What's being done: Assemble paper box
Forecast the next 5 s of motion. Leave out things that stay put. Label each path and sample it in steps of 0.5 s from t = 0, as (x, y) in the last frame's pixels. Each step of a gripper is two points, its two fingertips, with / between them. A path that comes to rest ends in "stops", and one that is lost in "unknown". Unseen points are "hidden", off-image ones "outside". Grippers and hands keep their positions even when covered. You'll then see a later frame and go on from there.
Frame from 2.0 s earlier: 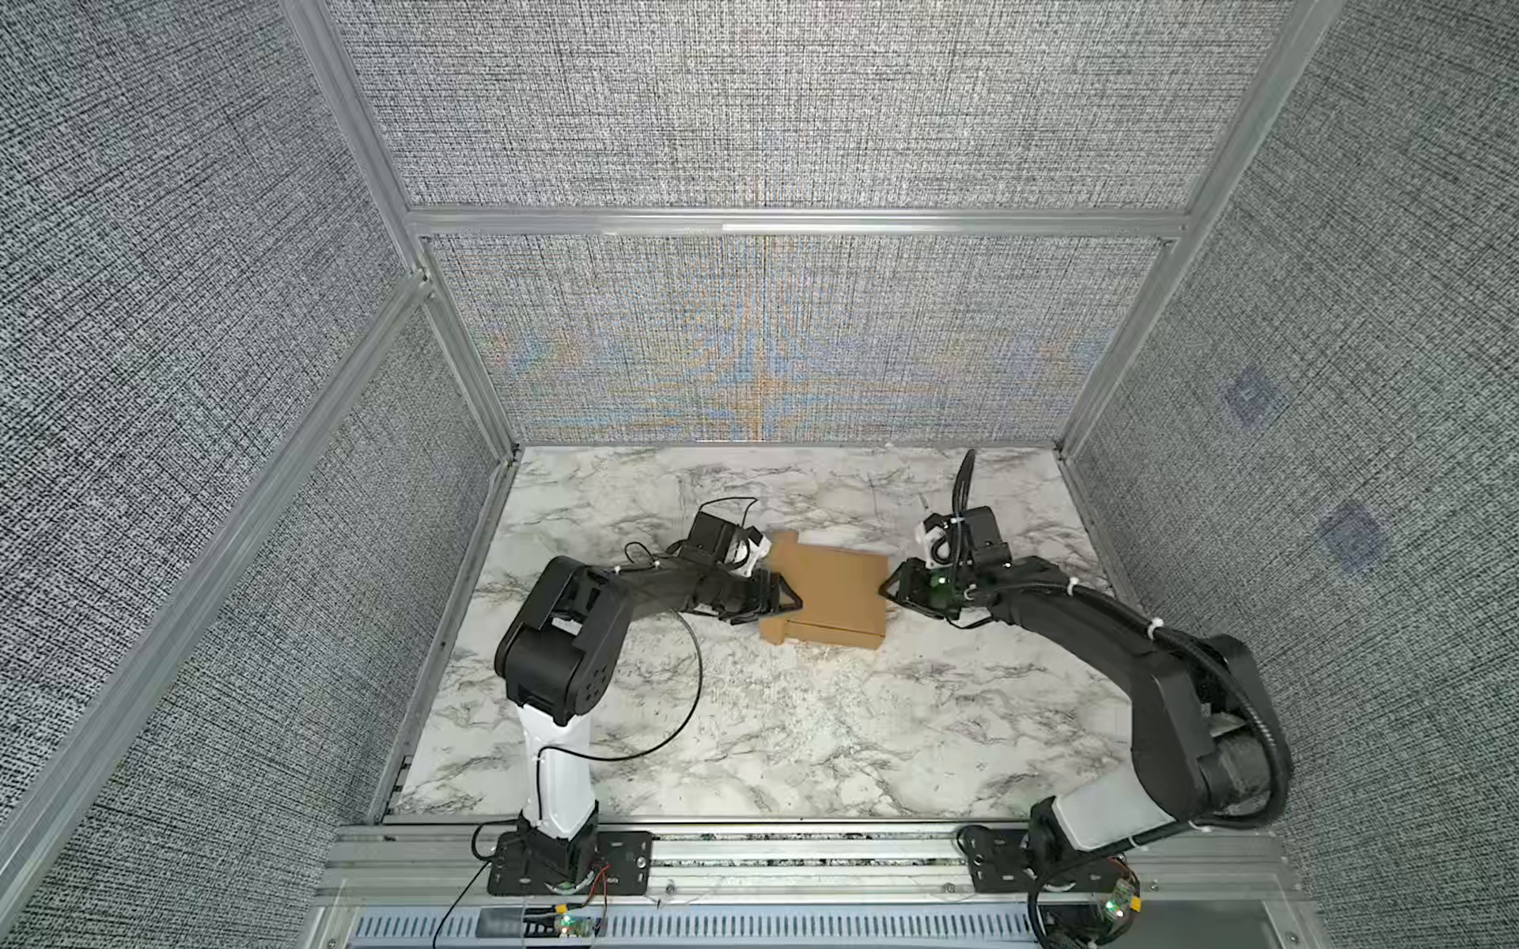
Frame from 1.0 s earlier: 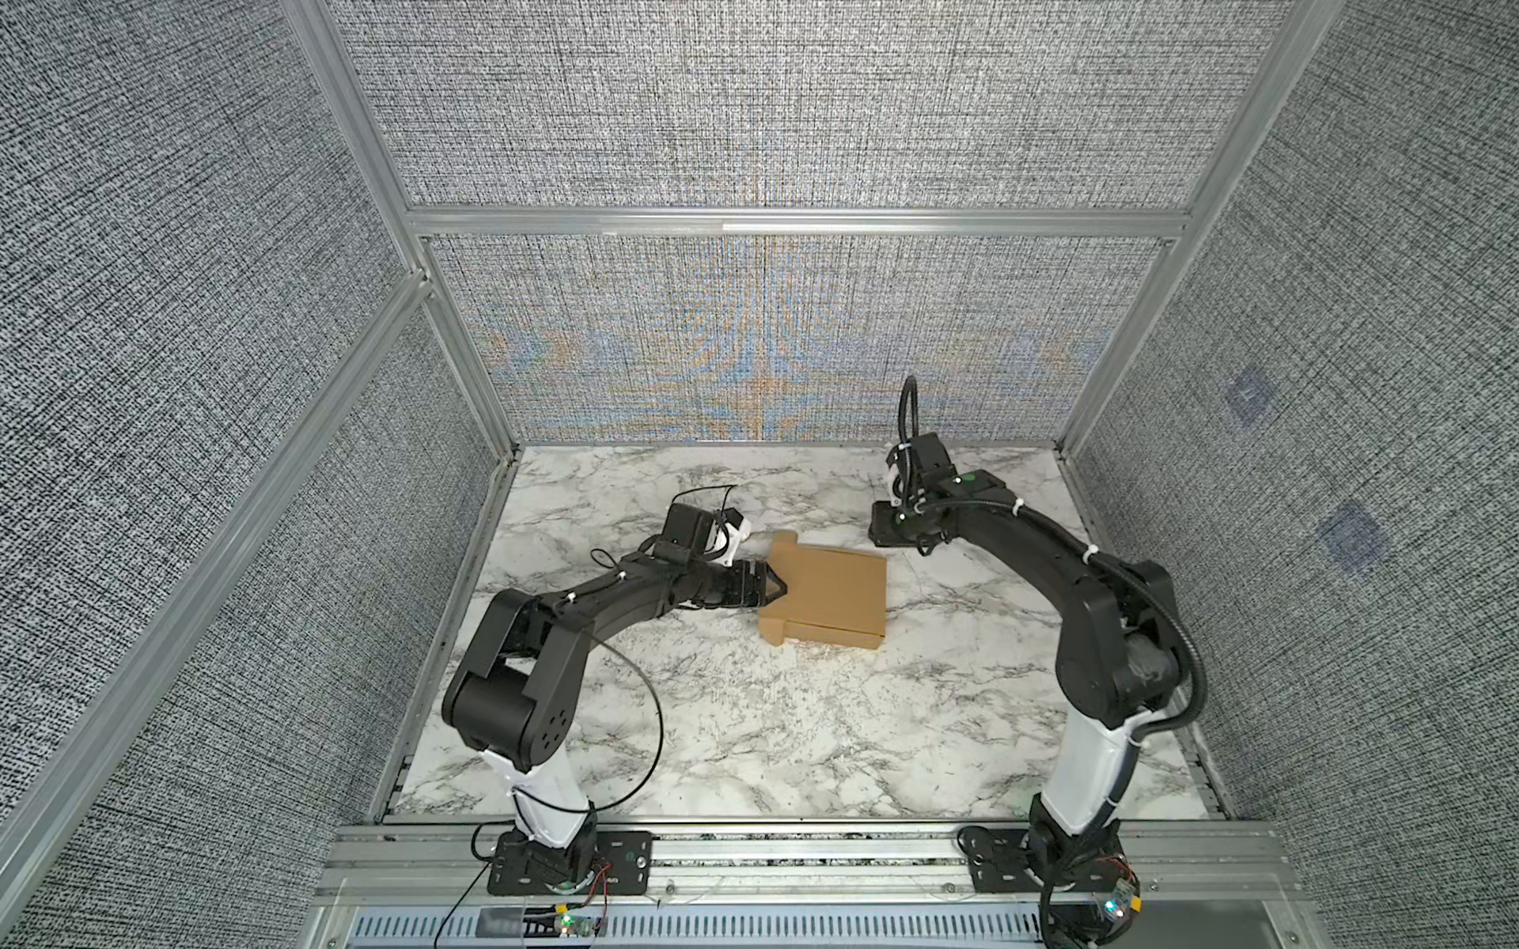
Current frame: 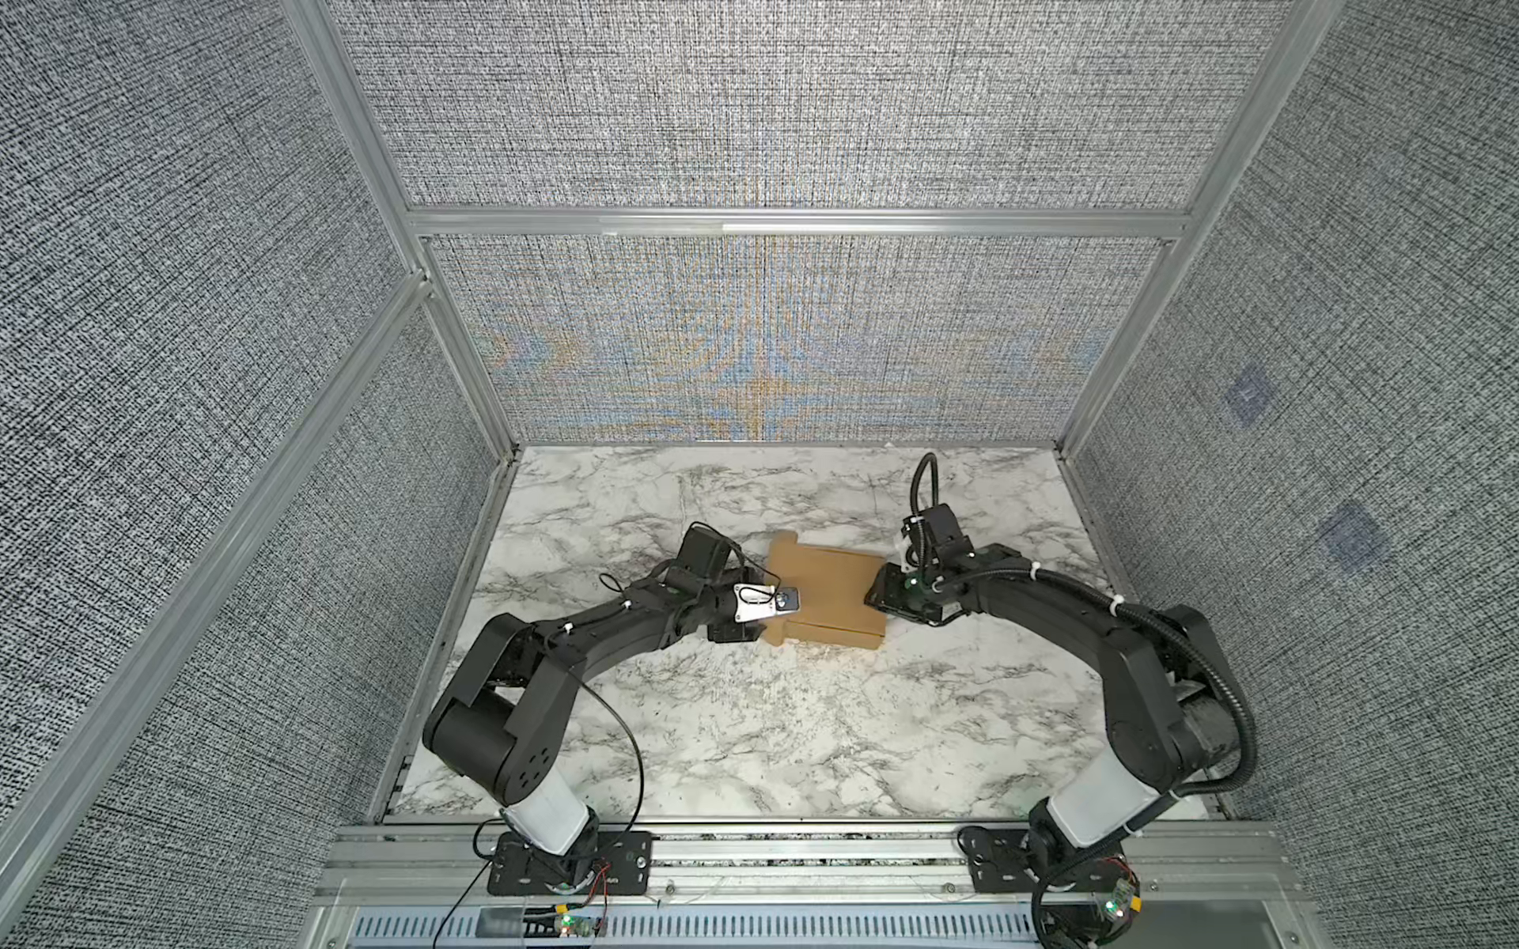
robot's left gripper: (761, 587)/(763, 625) (737, 533)/(766, 560) (745, 590)/(776, 592) (743, 550)/(775, 559) (758, 541)/(782, 551) (775, 608)/(795, 611) (730, 575)/(765, 579) (710, 577)/(745, 576) (736, 593)/(766, 588) (776, 535)/(791, 553) (793, 568)/(794, 604)
robot's right gripper: (865, 600)/(887, 606) (867, 602)/(896, 596) (869, 602)/(896, 605) (884, 580)/(908, 578) (872, 578)/(895, 578) (880, 574)/(902, 573) (851, 577)/(878, 567) (829, 606)/(848, 596) (825, 596)/(850, 582) (872, 615)/(894, 610) (850, 678)/(853, 677)

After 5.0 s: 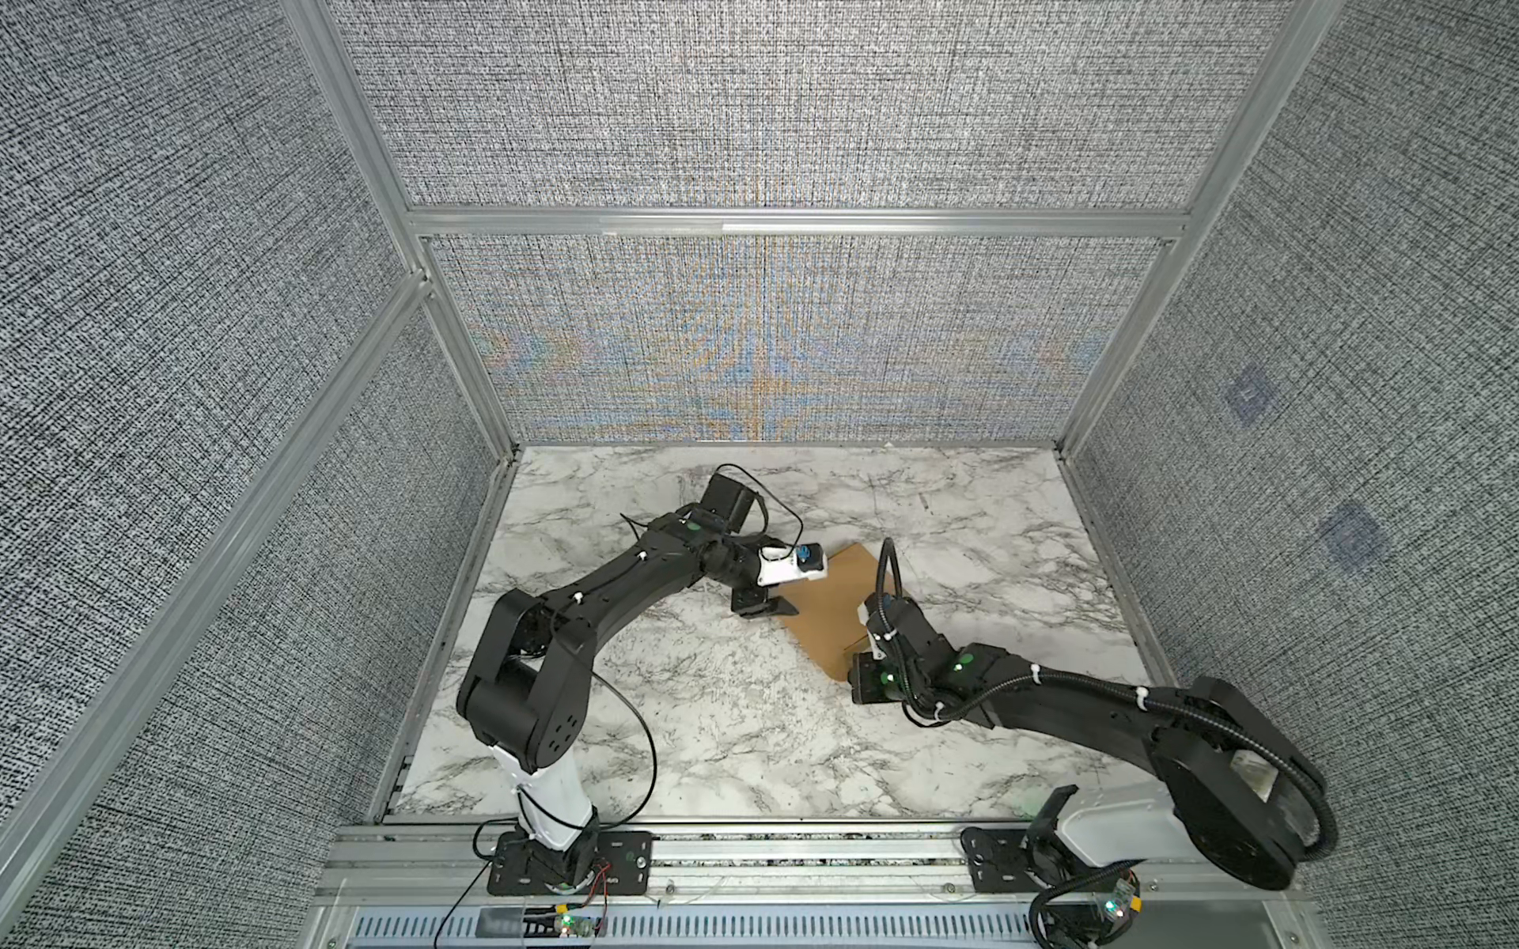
brown cardboard box: (840, 607) (835, 603) (829, 599) (824, 592) (818, 587) (816, 586) (816, 586) (816, 584) stops
robot's left gripper: (794, 574)/(794, 611) (802, 631)/(795, 670) (797, 623)/(796, 664) (805, 621)/(807, 663) (792, 616)/(792, 647) (785, 609)/(785, 637) (782, 613)/(780, 640) (791, 599)/(793, 643) (780, 584)/(796, 640) (782, 594)/(793, 640) (780, 599)/(787, 634)
robot's right gripper: (847, 677)/(850, 677) (830, 665)/(832, 665) (816, 650)/(818, 651) (881, 606)/(910, 607) (867, 601)/(896, 602) stops

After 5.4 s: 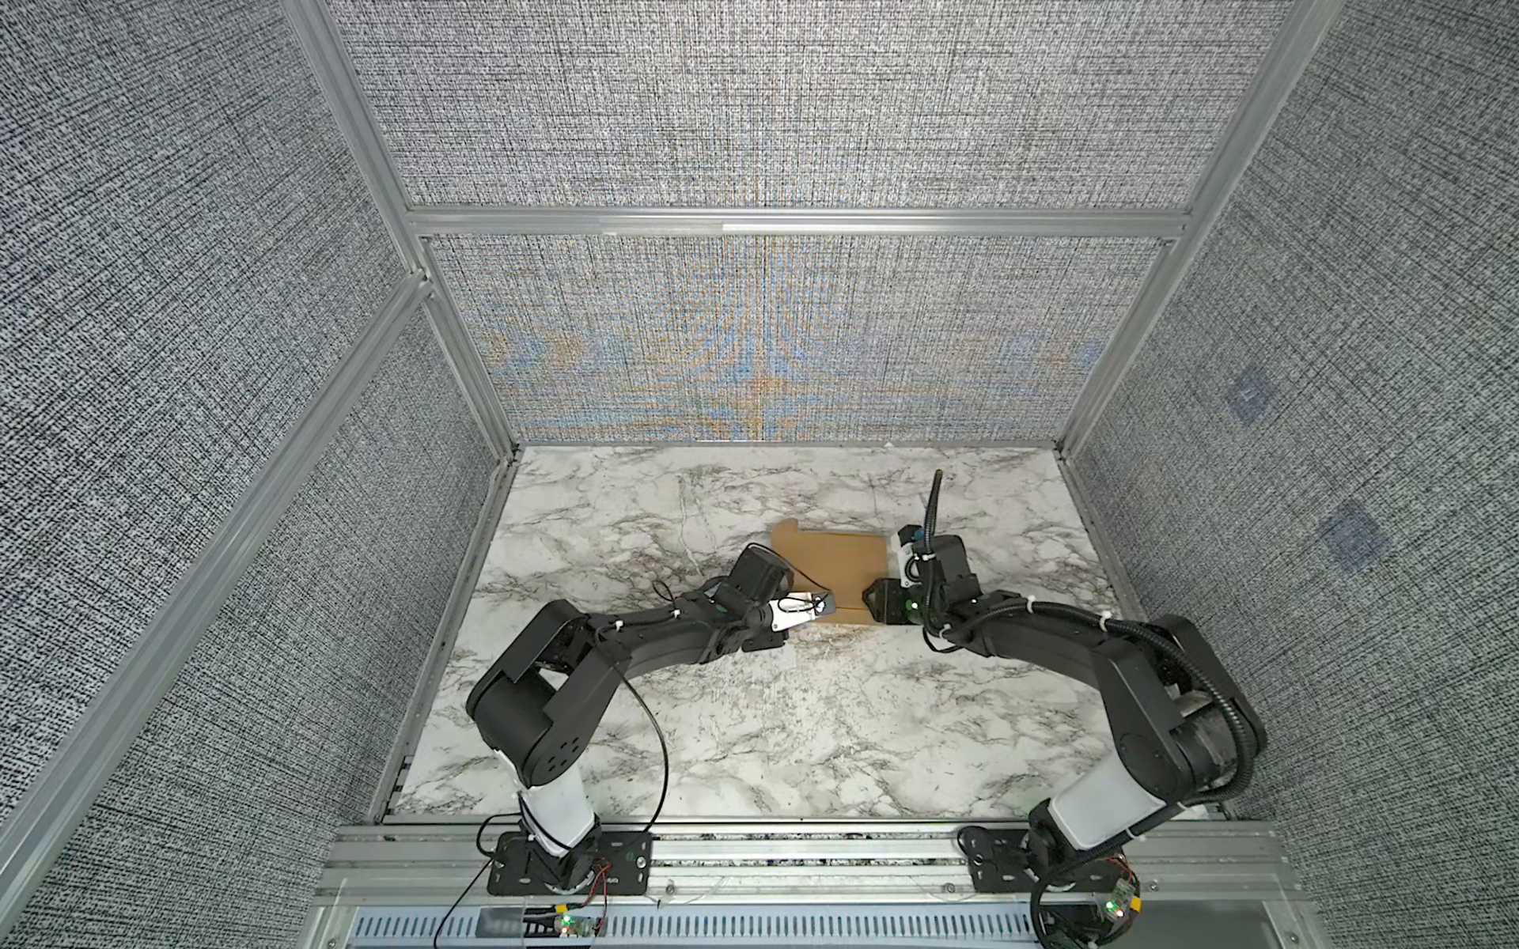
brown cardboard box: (828, 577) (830, 577) (837, 577) (840, 577) (841, 579) (842, 585) (839, 584) (844, 572) (866, 562) (890, 558) (904, 565)
robot's left gripper: (775, 596)/(780, 621) (791, 589)/(797, 618) (784, 587)/(788, 615) (783, 589)/(785, 617) (788, 563)/(799, 596) (748, 578)/(793, 589) (791, 605)/(822, 597) (814, 588)/(835, 574) (837, 568)/(854, 555) (877, 561)/(891, 553) (894, 566)/(907, 558)
robot's right gripper: (866, 599)/(893, 600) (866, 600)/(892, 600) (869, 600)/(895, 600) (872, 602)/(898, 603) (875, 603)/(900, 604) (894, 607)/(914, 610) (886, 606)/(902, 609) (885, 604)/(901, 608) (900, 605)/(916, 611) (916, 611)/(931, 618) (932, 634)/(948, 642)

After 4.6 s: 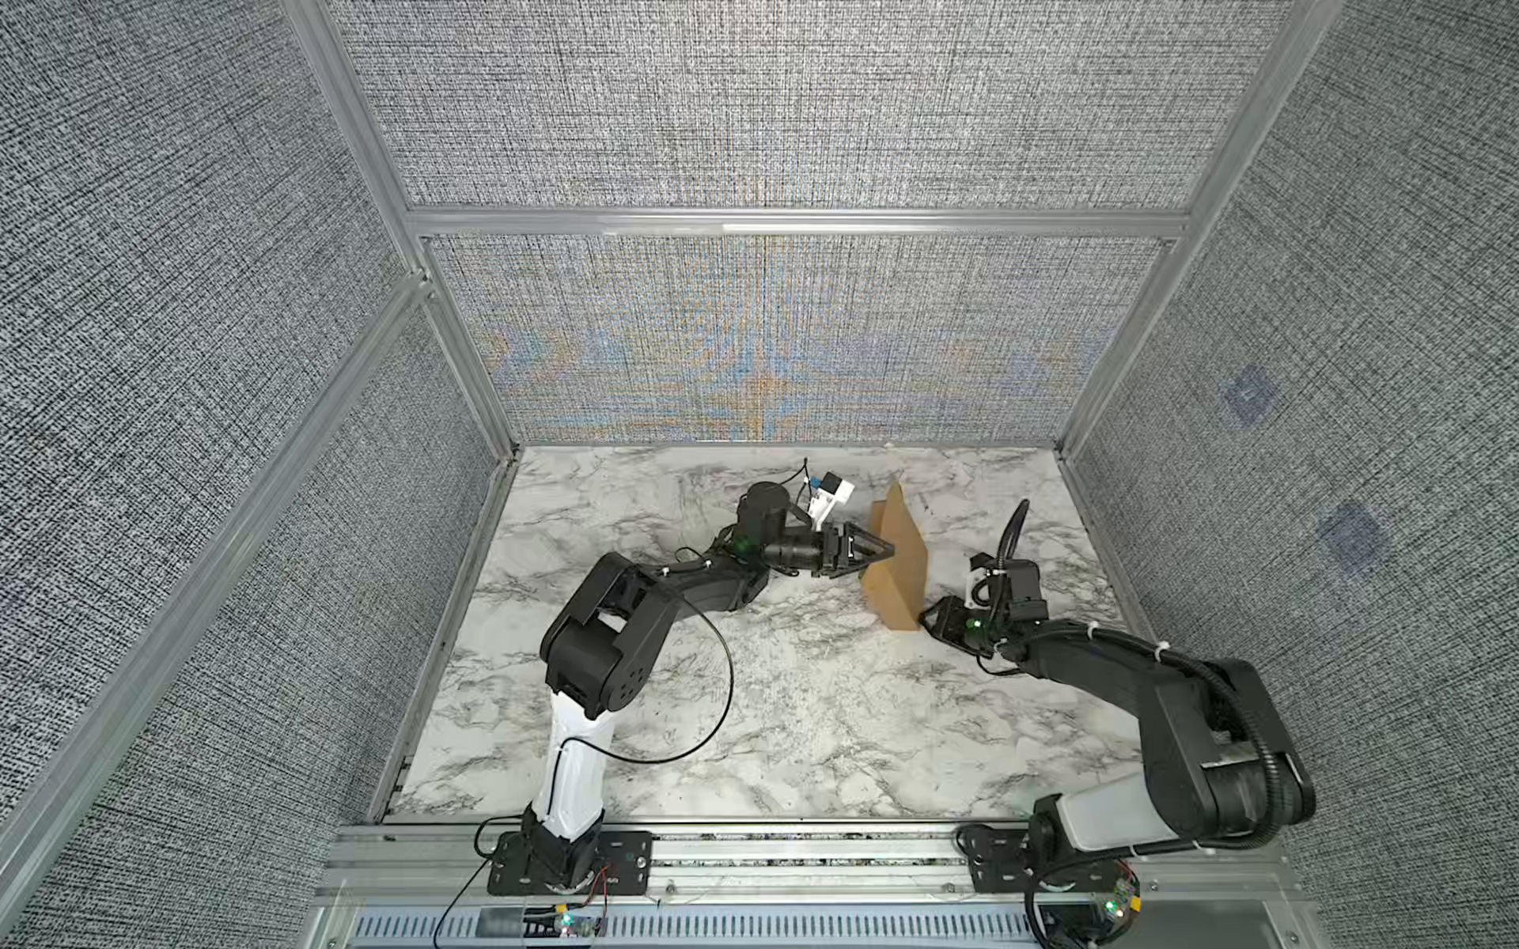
brown cardboard box: (895, 558) (907, 566) (918, 569) (924, 569) (923, 569) (909, 574) (919, 577) (962, 559) (964, 555) (946, 563) (931, 567)
robot's left gripper: (880, 560)/(893, 553) (901, 568)/(914, 560) (909, 572)/(922, 564) (885, 545)/(900, 539) (899, 566)/(915, 561) (898, 577)/(912, 573) (887, 571)/(907, 572) (890, 572)/(909, 569) (898, 585)/(915, 566) stops
robot's right gripper: (919, 619)/(935, 626) (932, 634)/(948, 642) (942, 631)/(958, 640) (974, 590)/(990, 599) (925, 547)/(938, 554) (897, 559)/(909, 565) (937, 522)/(954, 527) (958, 541)/(983, 542) (1011, 523)/(1035, 534) (988, 531)/(1008, 540) (958, 548)/(974, 555)

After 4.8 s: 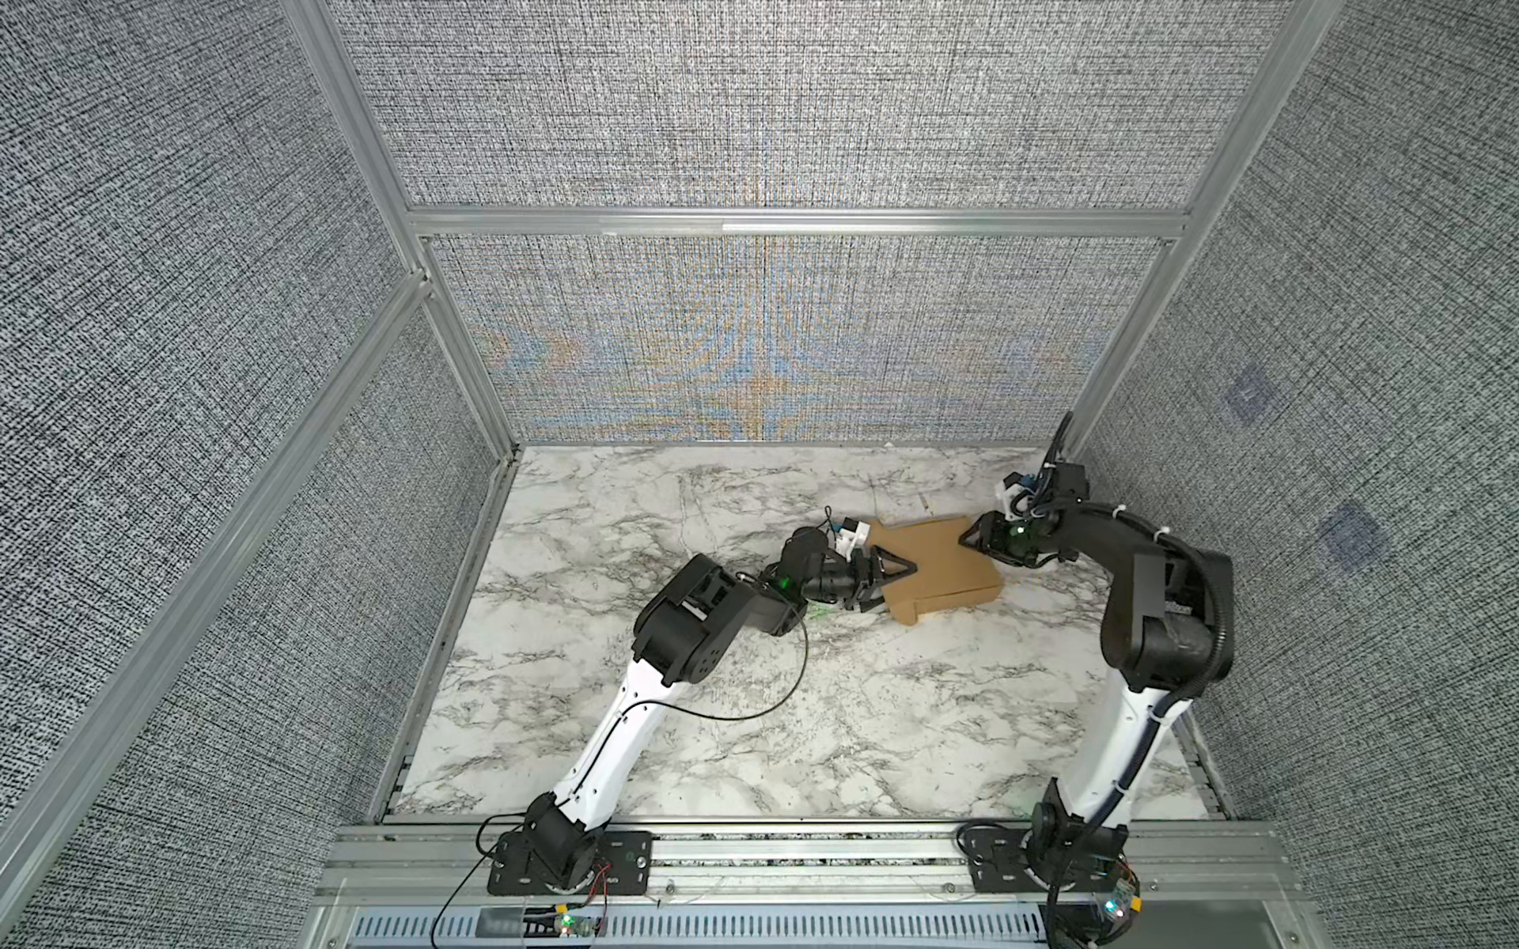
robot's left gripper: (903, 588)/(916, 568) (909, 564)/(922, 548) (915, 555)/(930, 543) (933, 552)/(948, 542) (944, 543)/(959, 533) (954, 538)/(968, 529) (963, 538)/(978, 529) (939, 517)/(955, 511) (881, 557)/(903, 551) (910, 558)/(932, 553) (920, 573)/(941, 568)
robot's right gripper: (961, 543)/(979, 550) (949, 555)/(964, 563) (927, 573)/(940, 581) (922, 586)/(935, 596) (921, 583)/(933, 592) (931, 573)/(942, 583) (930, 571)/(940, 580) (935, 570)/(946, 579) (943, 558)/(955, 567) (938, 558)/(950, 566) (928, 558)/(941, 564)

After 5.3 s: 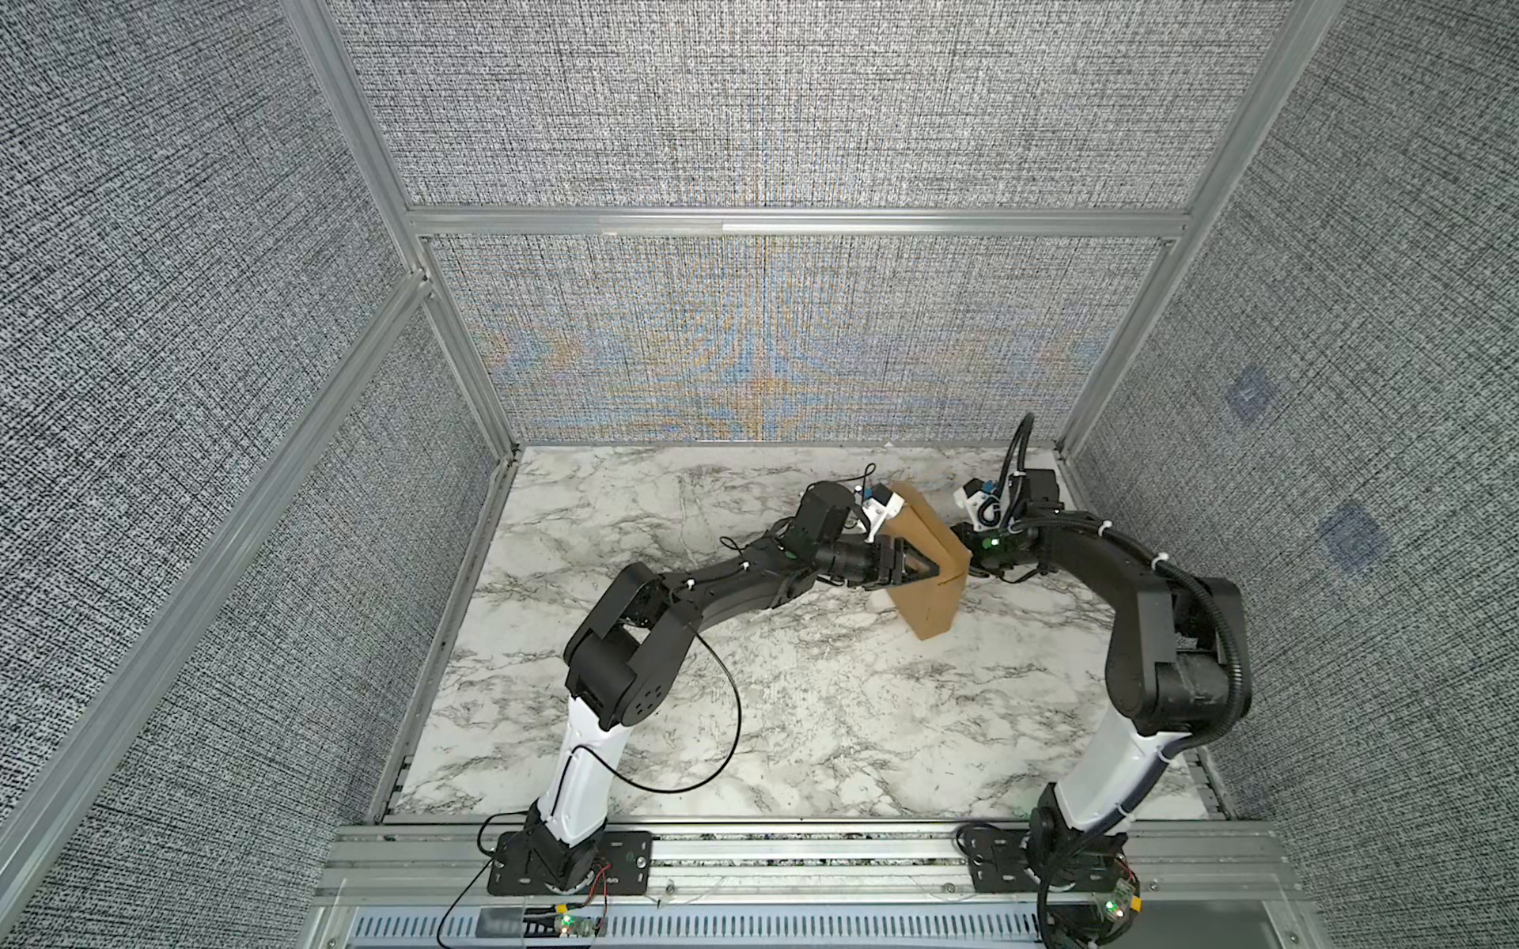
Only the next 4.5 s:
brown cardboard box: (923, 560) (926, 560) (924, 561) (921, 562) (921, 562) (921, 562) (897, 566) (846, 576) (801, 601) (794, 609)
robot's left gripper: (918, 574)/(939, 570) (921, 569)/(942, 567) (886, 554)/(910, 556) (777, 491)/(813, 505) (728, 481)/(767, 499) (718, 479)/(757, 497) (705, 475)/(746, 494) (663, 453)/(706, 480) (687, 473)/(716, 522) (739, 516)/(750, 573)
robot's right gripper: (924, 555)/(937, 559) (944, 546)/(961, 552) (993, 499)/(1023, 503) (955, 634)/(1014, 622) (919, 618)/(975, 600) (924, 579)/(972, 563) (916, 571)/(941, 558) (861, 583)/(874, 560) (820, 598)/(823, 572) (814, 624)/(823, 570)

